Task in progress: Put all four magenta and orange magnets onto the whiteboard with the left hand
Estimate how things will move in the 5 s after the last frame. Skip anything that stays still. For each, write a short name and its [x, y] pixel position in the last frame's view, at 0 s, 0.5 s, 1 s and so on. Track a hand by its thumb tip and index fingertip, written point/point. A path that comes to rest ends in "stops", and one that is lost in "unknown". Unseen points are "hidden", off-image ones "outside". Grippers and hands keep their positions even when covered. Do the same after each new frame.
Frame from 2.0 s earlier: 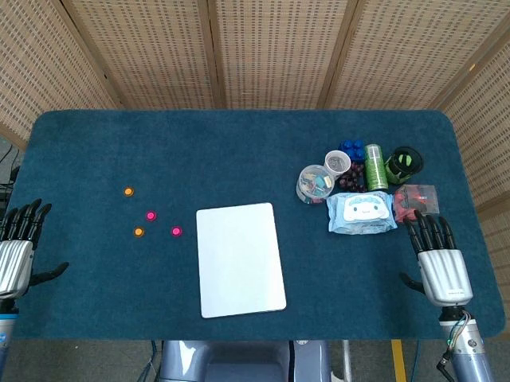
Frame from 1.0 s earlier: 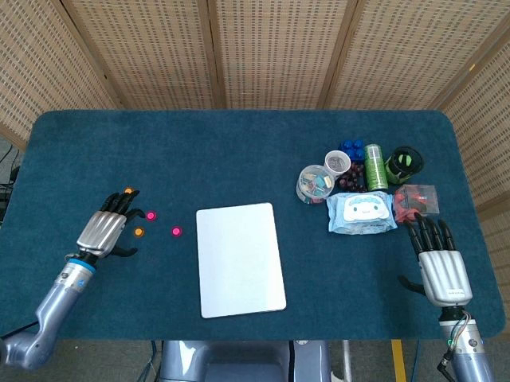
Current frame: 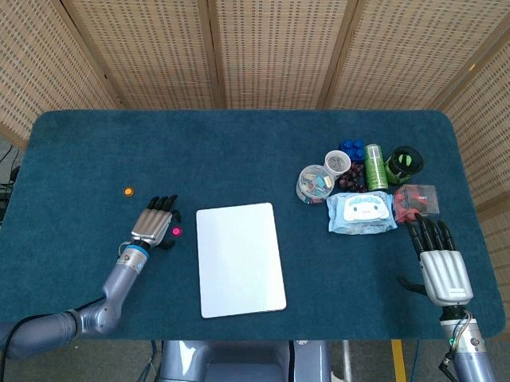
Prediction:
magenta magnet: [176, 232] [175, 232] [179, 228] [199, 220] [208, 220] stops
magenta magnet: hidden hidden hidden [151, 216] [151, 216] [151, 216] [151, 216] [151, 216] [150, 217] [155, 215] [193, 215]
left robot hand: [174, 242]/[178, 221] [174, 238]/[177, 226] [177, 233]/[180, 221] [196, 226]/[201, 213] [205, 227]/[214, 190] [160, 221]/[163, 202] [147, 221]/[150, 206] [148, 223]/[149, 209] [148, 224]/[149, 211] [153, 221]/[155, 208] [190, 222]/[193, 208]

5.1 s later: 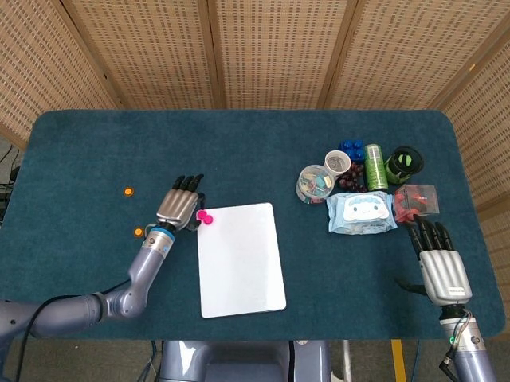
magenta magnet: [202, 215] [224, 216] stops
orange magnet: [128, 192] [128, 192] [128, 192] [128, 192] [128, 192] [128, 192] [128, 192] [128, 192] [128, 193] [138, 189] [176, 208]
left robot hand: [198, 222]/[202, 208] [221, 222]/[225, 209] [224, 223]/[232, 192] [198, 214]/[206, 175] [136, 195]/[137, 171] [119, 198]/[119, 177] [127, 200]/[128, 181] [130, 200]/[131, 187] [129, 200]/[130, 189] [138, 196]/[139, 184] [175, 215]/[179, 202]

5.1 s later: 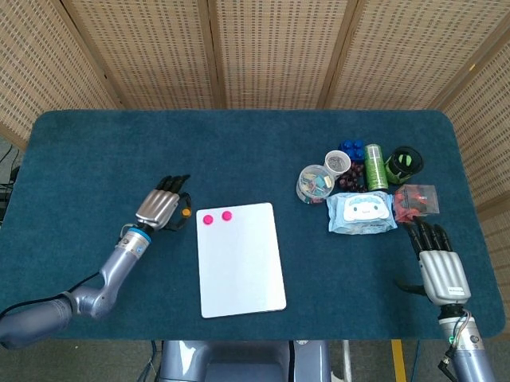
orange magnet: [186, 213] [212, 226] [224, 229] [229, 229] stops
left robot hand: [184, 220]/[189, 207] [209, 233]/[215, 220] [222, 236]/[228, 223] [227, 236]/[233, 223] [229, 235]/[237, 216] [197, 234]/[205, 210] [150, 235]/[157, 210] [132, 243]/[139, 221] [137, 240]/[143, 224] [137, 241]/[140, 228] [136, 240]/[139, 227]

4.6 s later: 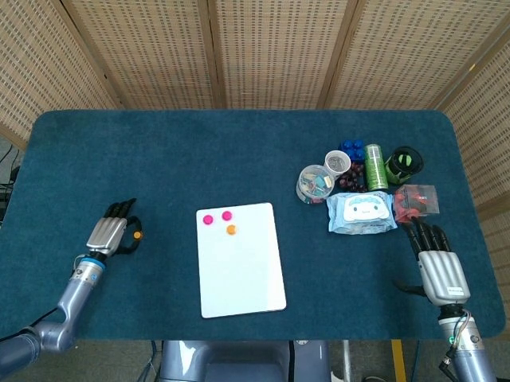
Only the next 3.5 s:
orange magnet: [137, 235] [137, 232] [173, 233] [204, 233] [212, 234] stops
left robot hand: [137, 241]/[139, 229] [136, 240]/[139, 227] [172, 240]/[176, 227] [203, 241]/[207, 227] [211, 241]/[215, 228] [213, 241]/[217, 228] [212, 242]/[219, 224] [214, 242]/[226, 210]

